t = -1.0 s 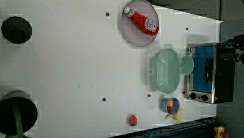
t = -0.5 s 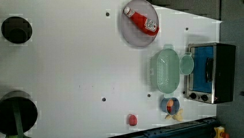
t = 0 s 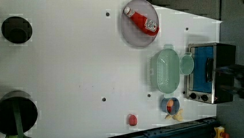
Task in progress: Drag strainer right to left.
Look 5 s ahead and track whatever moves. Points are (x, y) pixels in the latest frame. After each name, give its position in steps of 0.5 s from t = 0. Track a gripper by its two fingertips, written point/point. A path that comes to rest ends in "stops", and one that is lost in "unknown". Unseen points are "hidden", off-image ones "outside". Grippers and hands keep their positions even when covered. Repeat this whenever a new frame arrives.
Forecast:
green oval strainer: (165, 71) (165, 71) (164, 71) (164, 71) (161, 72) (150, 74) (138, 76) (128, 76) (117, 75) (102, 74) (89, 77)
black two-finger gripper: (214, 70)/(218, 87) (166, 70)/(171, 86) (161, 68)/(164, 85) (157, 66)/(157, 83) (153, 65)/(152, 82) (142, 68)/(142, 86) (129, 69)/(129, 88) (115, 67)/(115, 87) (102, 67)/(102, 86) (85, 65)/(86, 85) (72, 71)/(73, 93)

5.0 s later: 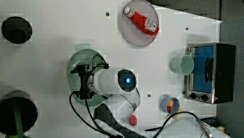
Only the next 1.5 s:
black two-finger gripper: (71, 72)/(72, 93) (89, 77)/(94, 98) (165, 54)/(171, 76) (223, 48)/(226, 71)

